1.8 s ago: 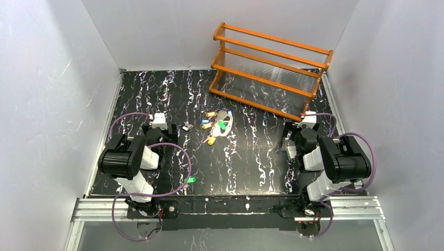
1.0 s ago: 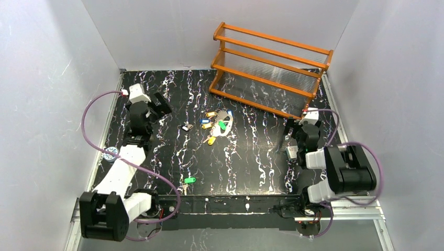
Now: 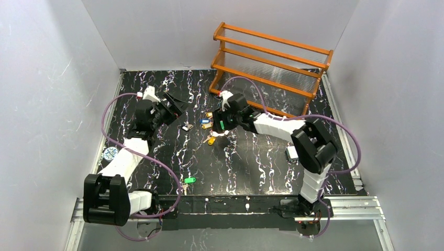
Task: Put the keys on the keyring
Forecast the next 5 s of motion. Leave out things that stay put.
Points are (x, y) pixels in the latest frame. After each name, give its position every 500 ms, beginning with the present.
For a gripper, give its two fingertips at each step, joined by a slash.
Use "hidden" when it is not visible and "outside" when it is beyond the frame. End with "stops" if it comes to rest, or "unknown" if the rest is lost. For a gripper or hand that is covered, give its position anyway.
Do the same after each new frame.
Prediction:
metal keyring plate with tagged keys: (220, 125) (219, 133) (219, 140) (224, 142) stops
robot's left gripper: (179, 112)/(189, 104) (176, 110)/(186, 102) (177, 117)/(188, 107) (202, 142)/(213, 136) (219, 153)/(228, 149) (233, 158)/(242, 157) (211, 132)/(220, 129) (205, 138)/(215, 135) (209, 137)/(217, 133) (207, 132)/(220, 129) (174, 124)/(187, 121)
robot's right gripper: (214, 129)/(225, 124) (213, 135)/(223, 130) (220, 152)/(225, 149) (234, 141)/(240, 140) (233, 141)/(237, 142) (229, 135)/(236, 136) (238, 141)/(245, 142) (239, 146)/(246, 147) (233, 146)/(239, 147) (233, 153)/(239, 153) (234, 152)/(241, 152)

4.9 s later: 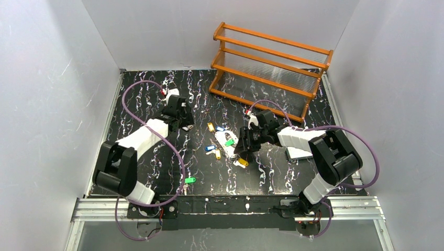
key with black tag: (187, 128) hidden hidden (188, 144) hidden hidden hidden (188, 144) (188, 144) hidden hidden
robot's left gripper: (175, 123)/(189, 120) (178, 125)/(190, 122) (181, 128)/(188, 126) (182, 142)/(192, 139) (190, 145)/(203, 142) (206, 150)/(215, 146) (219, 142)/(228, 139) (207, 134)/(217, 131) (173, 140)/(186, 138) (181, 145)/(194, 146) (190, 147)/(195, 148)
robot's right gripper: (234, 152)/(240, 152) (235, 151)/(242, 151) (236, 150)/(243, 150) (233, 141)/(241, 141) (230, 144)/(237, 144) (231, 148)/(237, 149) (234, 147)/(240, 148) stops

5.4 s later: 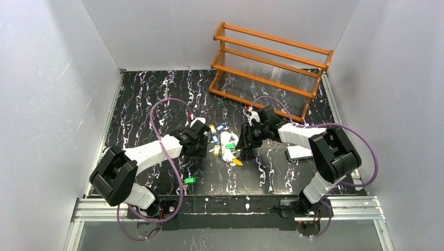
robot's left gripper: (193, 152)/(202, 153) (206, 146)/(216, 146) (211, 149)/(219, 149) (209, 146)/(217, 146) (210, 156)/(215, 155) (215, 162)/(220, 161) (213, 161)/(217, 160) (211, 161)/(215, 161) (210, 163)/(215, 162) (211, 162)/(215, 161) (206, 161)/(211, 161)
robot's right gripper: (236, 148)/(243, 148) (235, 143)/(242, 142) (225, 153)/(232, 152) (218, 161)/(224, 160) (224, 153)/(230, 152) (232, 152)/(236, 152) (225, 156)/(227, 156) (222, 161)/(224, 160) (219, 161)/(221, 161) (214, 154)/(217, 153) (220, 157)/(222, 156)

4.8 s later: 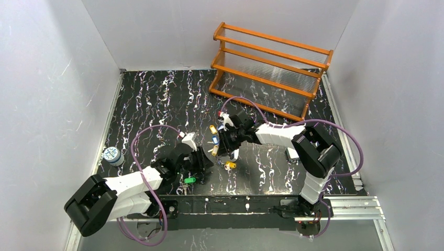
robot's left gripper: (208, 163)/(213, 163) (204, 162)/(209, 162) (208, 159)/(213, 159) (209, 162)/(213, 160) (212, 161)/(215, 159) (216, 158)/(218, 156) (216, 157)/(220, 155) (201, 159)/(208, 156) (193, 163)/(201, 160) (193, 163)/(201, 160) (198, 162)/(204, 160)

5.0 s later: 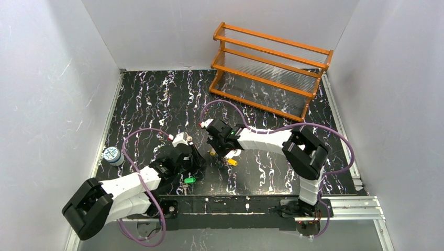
robot's left gripper: (198, 162)/(205, 160) (209, 160)/(213, 158) (210, 160)/(214, 158) (220, 156)/(223, 155) (222, 155)/(224, 154) (222, 155)/(224, 154) (219, 153)/(223, 151) (215, 154)/(222, 155) (214, 148)/(220, 152) (217, 149)/(222, 158) (218, 156)/(219, 165)
robot's right gripper: (220, 154)/(220, 154) (227, 147)/(227, 147) (223, 150)/(224, 150) (227, 151)/(228, 151) (229, 160)/(229, 160) (229, 158)/(231, 157) (228, 150)/(231, 150) (228, 155)/(230, 156) (226, 154)/(228, 154) (226, 151)/(228, 152) (233, 146)/(235, 146)

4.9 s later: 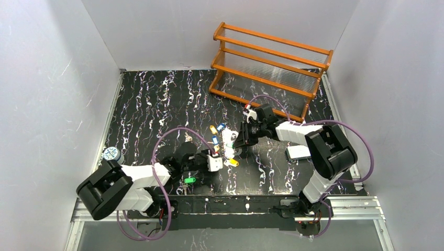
metal keyring plate with tagged keys: (228, 144) (228, 144) (228, 144) (229, 144) (228, 146) (228, 148) (228, 149) (227, 149) (227, 149) (227, 150) (228, 153)
robot's left gripper: (218, 155)/(219, 165) (223, 155)/(222, 160) (223, 154)/(223, 157) (223, 155)/(223, 156) (224, 151)/(224, 152) (224, 154)/(224, 154) (222, 151)/(223, 151) (221, 151)/(222, 151) (222, 152)/(223, 152) (222, 151)/(223, 152) (212, 139)/(223, 151)
robot's right gripper: (233, 146)/(235, 146) (235, 147)/(237, 147) (236, 148)/(238, 148) (236, 148)/(238, 148) (233, 145)/(239, 143) (230, 149)/(232, 147) (228, 154)/(229, 153) (225, 155)/(226, 154) (224, 152)/(226, 151) (225, 151)/(225, 151) (225, 147)/(225, 147)

